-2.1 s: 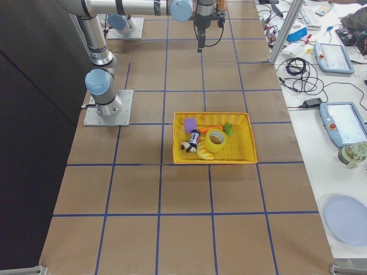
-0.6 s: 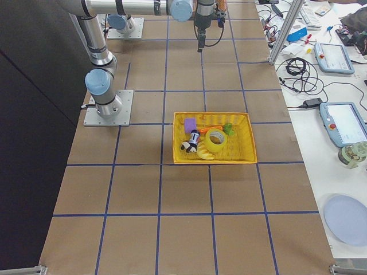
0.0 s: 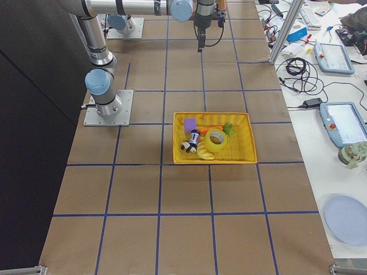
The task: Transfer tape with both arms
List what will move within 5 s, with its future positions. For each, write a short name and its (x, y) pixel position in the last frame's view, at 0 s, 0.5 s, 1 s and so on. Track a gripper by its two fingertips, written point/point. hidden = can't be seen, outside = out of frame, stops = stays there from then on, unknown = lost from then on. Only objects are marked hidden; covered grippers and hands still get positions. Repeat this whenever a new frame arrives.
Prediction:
yellow tape roll: (216, 140) (216, 140) (216, 140) (216, 140) (216, 140) (216, 140) (216, 140) (216, 140) (216, 140) (216, 141) (210, 122)
robot's right gripper: (199, 40)/(200, 51) (199, 40)/(199, 51) (199, 40)/(199, 51) (199, 40)/(199, 52) (200, 46)/(202, 58) (204, 53)/(206, 65) (217, 84)/(223, 97) (221, 111)/(231, 123) (213, 122)/(222, 135) (209, 127)/(215, 136) (211, 129)/(213, 133)

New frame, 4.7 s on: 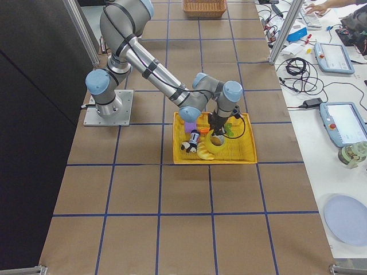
yellow tape roll: (216, 142) (206, 109) (196, 77) (187, 47) (182, 49) (177, 52) stops
robot's left gripper: outside outside outside outside outside outside/(191, 1) (187, 12)/(188, 19) (184, 31)/(185, 39) (183, 39)/(183, 48) (181, 40)/(178, 48) (179, 43)/(176, 48)
robot's right gripper: (210, 130)/(214, 136) (211, 120)/(213, 123) (205, 67)/(206, 70) (186, 38)/(186, 40) (179, 35)/(179, 38) (191, 29)/(189, 39) (201, 31)/(200, 42) stops

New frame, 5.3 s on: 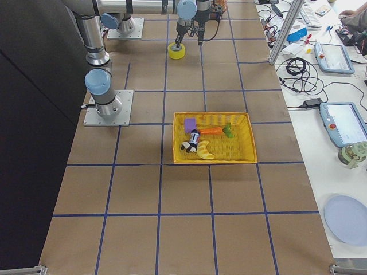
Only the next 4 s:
robot's left gripper: (179, 44)/(178, 46) (194, 22)/(193, 24) outside outside outside outside outside outside/(197, 2) outside/(196, 3)
robot's right gripper: (201, 34)/(200, 45) (201, 34)/(200, 45) (201, 34)/(200, 44) (202, 40)/(202, 51) stops

